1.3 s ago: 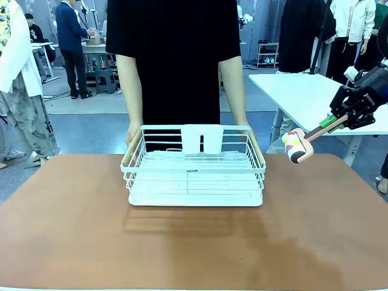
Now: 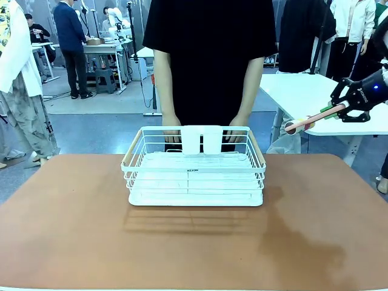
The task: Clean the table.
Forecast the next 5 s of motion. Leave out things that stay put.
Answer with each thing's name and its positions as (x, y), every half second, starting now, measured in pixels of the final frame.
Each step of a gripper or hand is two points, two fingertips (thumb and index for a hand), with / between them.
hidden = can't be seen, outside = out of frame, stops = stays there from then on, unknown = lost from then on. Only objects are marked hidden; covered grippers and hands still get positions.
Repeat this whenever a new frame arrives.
pink lint roller: (310, 121) (308, 134) (307, 146) (305, 158) (305, 162) (307, 168) (307, 172) stops
human hand on the left: (179, 137)/(177, 144) (171, 138)/(168, 145) (163, 139)/(159, 145) (155, 139)/(150, 145) (157, 140)/(153, 146) (158, 140)/(154, 146) (157, 140)/(153, 146) (153, 140)/(149, 146) (148, 140)/(143, 147) (142, 140)/(137, 147) (137, 141)/(132, 147)
human hand on the right: (227, 138)/(230, 144) (225, 138)/(228, 144) (223, 138)/(226, 144) (221, 139)/(224, 144) (221, 139)/(224, 145) (221, 139)/(224, 145) (220, 139)/(224, 145) (218, 139)/(221, 145) (214, 138)/(217, 145) (210, 138)/(213, 145) (206, 138)/(210, 145)
robot's right gripper: (325, 118)/(322, 112) (321, 134)/(319, 129) (319, 148)/(317, 143) (316, 155)/(314, 150) (318, 164)/(313, 151) (322, 173)/(315, 155) (336, 182)/(322, 158) (341, 175)/(327, 151) stops

